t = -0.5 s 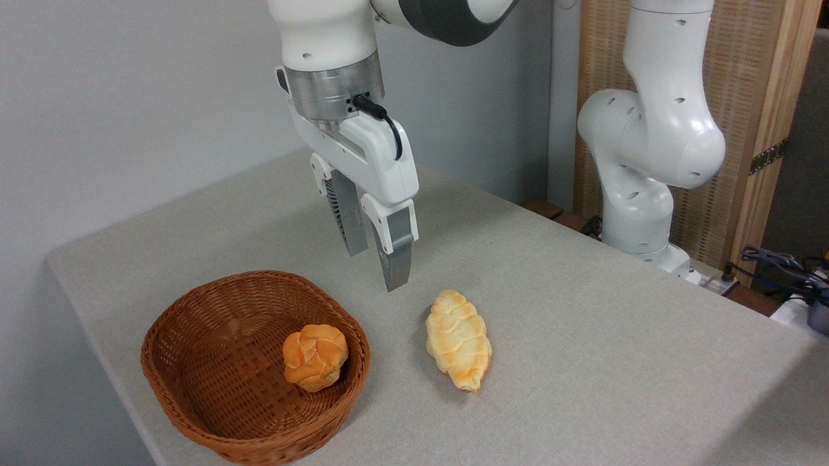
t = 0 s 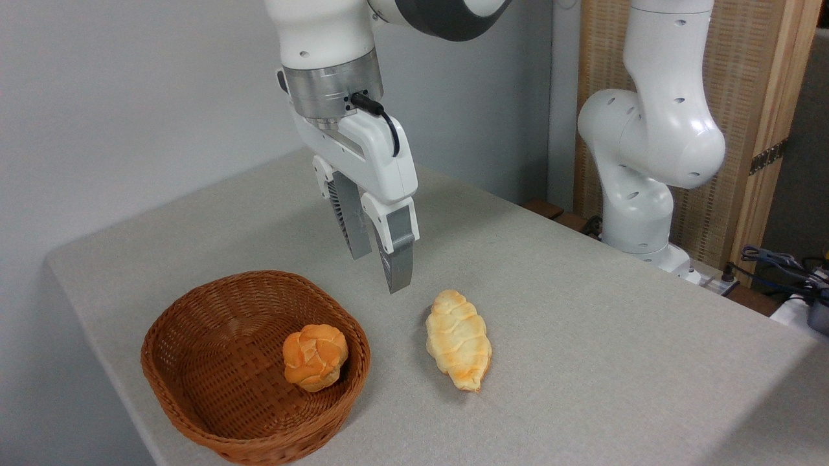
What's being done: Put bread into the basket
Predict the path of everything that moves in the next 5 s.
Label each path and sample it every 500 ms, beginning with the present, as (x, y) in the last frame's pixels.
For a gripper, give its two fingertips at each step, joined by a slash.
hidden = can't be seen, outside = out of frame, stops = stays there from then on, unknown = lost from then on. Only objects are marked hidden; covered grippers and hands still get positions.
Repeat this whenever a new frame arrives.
robot gripper: (360, 256)/(399, 290) (360, 254)/(396, 289) (360, 252)/(394, 289) (372, 256)/(405, 293) (398, 271)/(444, 299) (407, 306)/(468, 324) (417, 314)/(473, 331) (427, 323)/(478, 338) (437, 331)/(483, 346) (447, 334)/(475, 343) (448, 334)/(473, 343)

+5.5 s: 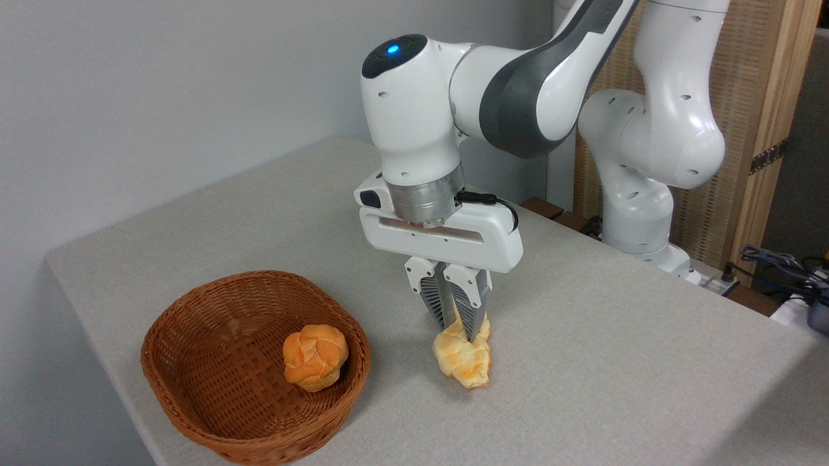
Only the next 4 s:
long braided bread: (462, 342) (457, 332) (423, 314) (344, 297) (290, 316) (272, 325) (253, 333) stops
robot gripper: (448, 333)/(471, 342) (442, 323)/(466, 332) (409, 302)/(432, 311) (334, 282)/(354, 292) (282, 300)/(302, 312) (270, 298)/(300, 320) (279, 283)/(326, 315) (314, 273)/(368, 303) (332, 274)/(385, 304)

